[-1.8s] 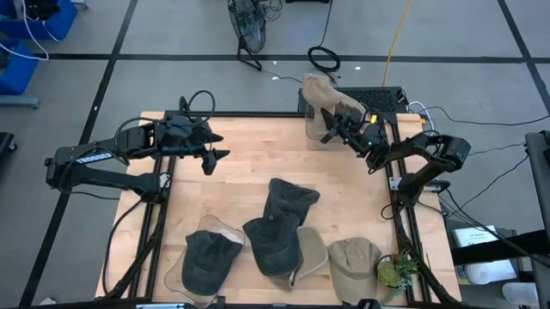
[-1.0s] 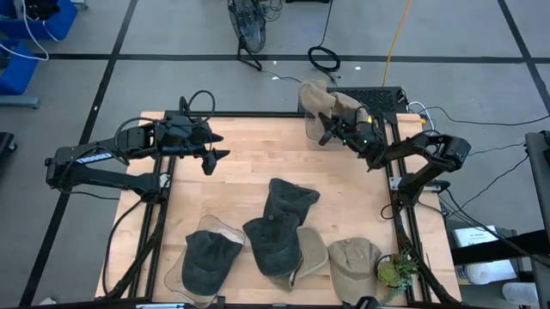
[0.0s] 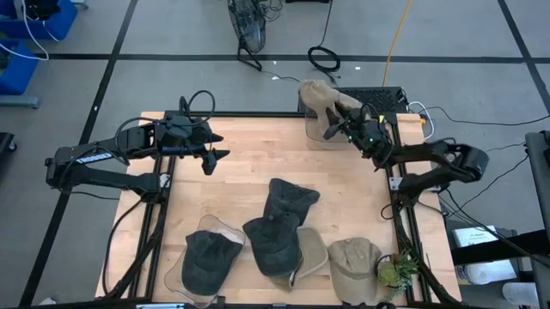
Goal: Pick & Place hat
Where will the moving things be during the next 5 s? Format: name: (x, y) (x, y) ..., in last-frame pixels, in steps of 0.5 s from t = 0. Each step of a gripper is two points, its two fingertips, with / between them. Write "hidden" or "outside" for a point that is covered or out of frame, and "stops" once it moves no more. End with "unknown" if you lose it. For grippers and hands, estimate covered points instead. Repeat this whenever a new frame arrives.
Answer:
beige cap: (327, 107) (316, 112) (305, 117) (294, 122) stops
robot's right gripper: (327, 107)/(334, 103) (341, 109)/(348, 106) (331, 115)/(334, 113) (317, 120)/(317, 120) (292, 134)/(292, 134) (285, 141)/(284, 138) (284, 145)/(282, 138) (285, 140)/(283, 136) (281, 137)/(281, 137) (278, 138)/(278, 138) (289, 142)/(286, 134)

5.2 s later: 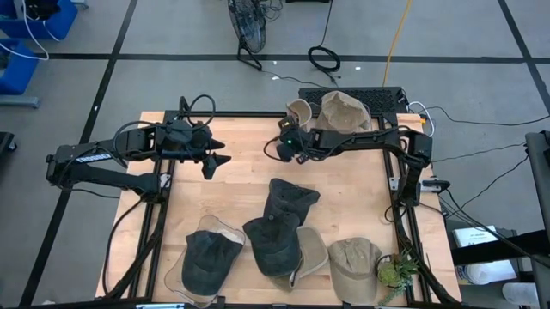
beige cap: (295, 121) (294, 116) (310, 112) (327, 108) (338, 105) (326, 108) (319, 109) (327, 112) (335, 111) (341, 108) (344, 107)
beige cap: (342, 118) (342, 118) (342, 118) (342, 118) (342, 118) (342, 118) (342, 118) (343, 118) (347, 118) (354, 118) (360, 118)
clear plastic bin: (338, 126) (338, 126) (338, 126) (338, 126) (338, 126) (338, 126) (338, 126) (338, 126) (342, 126) (347, 126) (353, 126)
robot's left gripper: (226, 146)/(232, 158) (226, 146)/(232, 158) (226, 146)/(232, 158) (226, 146)/(232, 158) (231, 140)/(236, 153) (235, 132)/(239, 146) (235, 132)/(239, 147) stops
robot's right gripper: (287, 138)/(283, 131) (294, 132)/(293, 129) (288, 126)/(288, 126) (319, 113)/(320, 113) (351, 123)/(351, 123) (336, 119)/(336, 119) (328, 116)/(328, 116) (337, 122)/(338, 121) (350, 121)/(353, 120) (354, 120)/(356, 120) (355, 118)/(355, 118)

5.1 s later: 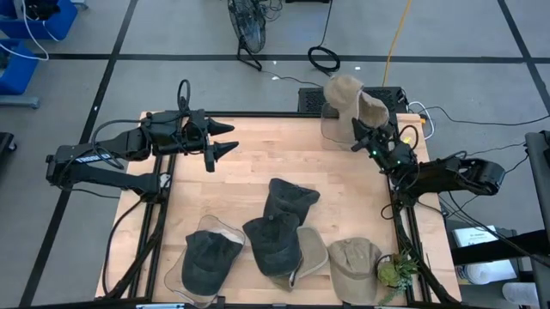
beige cap: (345, 106) (315, 123) (294, 134) (303, 122) (312, 115) (306, 116) (299, 121) (289, 123) (278, 123) (274, 133) (273, 134)
robot's left gripper: (236, 128)/(240, 143) (236, 128)/(240, 143) (233, 131)/(239, 146) (267, 136)/(268, 151) (287, 124)/(282, 140) (295, 108)/(292, 127) (292, 111)/(285, 130) (287, 126)/(281, 135) (274, 127)/(274, 128) (267, 143)/(266, 143) (264, 143)/(264, 144)
robot's right gripper: (353, 118)/(353, 117) (328, 129)/(328, 129) (315, 148)/(315, 148) (337, 138)/(337, 138) (337, 139)/(337, 138) (339, 140)/(339, 140) (333, 140)/(333, 139) (322, 127)/(322, 126) (309, 141)/(312, 133) (304, 144)/(306, 134) (295, 140)/(293, 126)

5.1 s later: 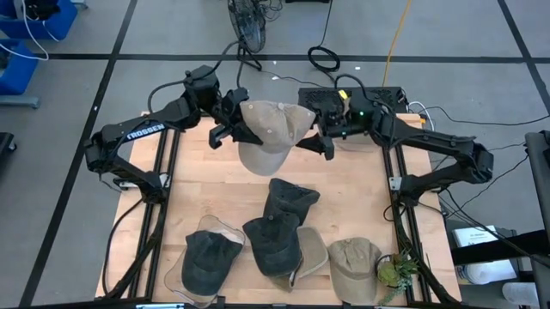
beige cap: (273, 134) (276, 133) (279, 132) (293, 130) (323, 116) (342, 109) (345, 113) (345, 116) (348, 117) (352, 117) (354, 117)
robot's left gripper: (264, 143)/(264, 144) (271, 141)/(270, 142) (276, 137)/(274, 139) (277, 125)/(270, 139) (254, 99)/(253, 113) (247, 113)/(246, 124) (248, 113)/(248, 123) (250, 116)/(250, 126) (250, 116)/(250, 126) (250, 117)/(250, 127) (251, 121)/(251, 131)
robot's right gripper: (293, 141)/(290, 126) (294, 146)/(289, 133) (287, 136)/(287, 135) (294, 134)/(294, 134) (329, 114)/(329, 114) (345, 103)/(345, 103) (341, 117)/(341, 116) (338, 121)/(344, 117) (347, 120)/(357, 114) (361, 118)/(372, 114) (360, 122)/(370, 117)

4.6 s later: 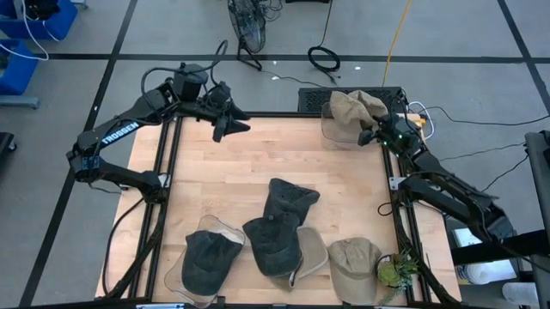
robot's left gripper: (251, 119)/(251, 129) (251, 121)/(251, 131) (251, 117)/(252, 128) (249, 118)/(250, 128) (220, 142)/(220, 142) (231, 165)/(231, 165) (270, 187)/(273, 197) (274, 196)/(280, 213) (265, 208)/(270, 222) (263, 215)/(267, 227) (267, 223)/(268, 223)
robot's right gripper: (361, 119)/(372, 115) (363, 121)/(374, 117) (360, 115)/(366, 111) (325, 132)/(325, 132) (309, 156)/(309, 156) (322, 167)/(322, 167) (328, 178)/(328, 178) (328, 178)/(328, 178) (327, 184)/(327, 184) (322, 181)/(322, 181) (321, 181)/(321, 181)

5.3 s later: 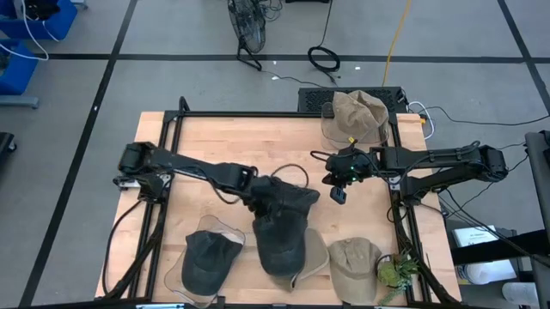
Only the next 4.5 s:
dark navy cap: (280, 240) (274, 210) (245, 215) (216, 237) (202, 256) (200, 263) (204, 260) (207, 258) (204, 256) (201, 255)
robot's left gripper: (270, 214)/(270, 214) (268, 204)/(268, 204) (241, 205)/(241, 205) (210, 235)/(210, 235) (202, 253)/(202, 253) (209, 271)/(209, 271) (213, 266)/(214, 266) (217, 264)/(217, 264) (213, 257)/(215, 260) (211, 245)/(216, 254)

